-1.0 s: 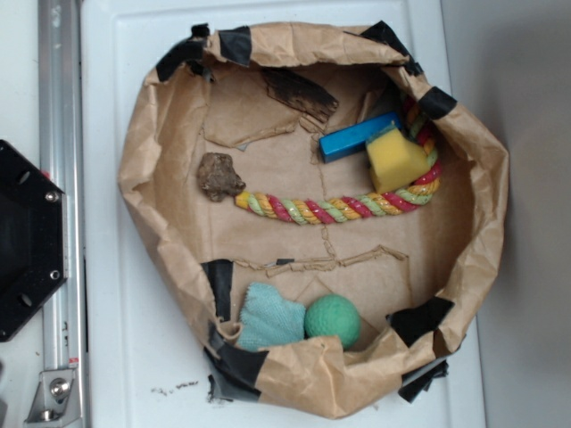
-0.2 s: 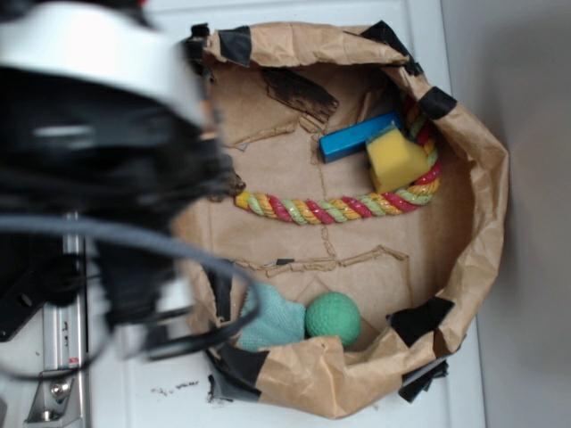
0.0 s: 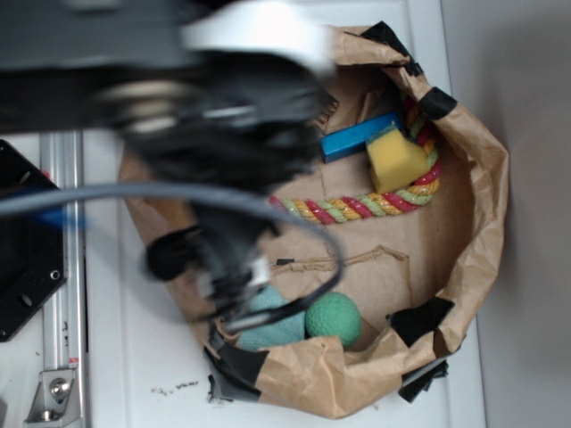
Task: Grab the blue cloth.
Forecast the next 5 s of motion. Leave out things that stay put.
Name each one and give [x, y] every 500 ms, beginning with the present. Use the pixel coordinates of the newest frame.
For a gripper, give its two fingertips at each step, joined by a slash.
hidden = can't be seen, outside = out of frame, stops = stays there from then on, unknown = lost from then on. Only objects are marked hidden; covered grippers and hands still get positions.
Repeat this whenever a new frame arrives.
blue cloth: [270, 319] [270, 319] [270, 319] [270, 319] [270, 319] [270, 319] [270, 319] [270, 319] [270, 316] [252, 272] [234, 228]
green ball: [333, 320] [333, 320] [333, 320] [333, 320] [333, 320] [333, 321] [335, 324] [335, 321] [332, 317] [328, 311] [324, 305]
black robot gripper: [223, 174]/[285, 169] [294, 207]/[357, 198] [277, 246]/[340, 237] [268, 224]/[330, 215] [258, 203]/[321, 194] [268, 213]/[327, 205] [272, 290]/[321, 285] [276, 305]/[314, 302] [282, 301]/[299, 300] [262, 257]/[279, 257] [242, 213]/[259, 214]

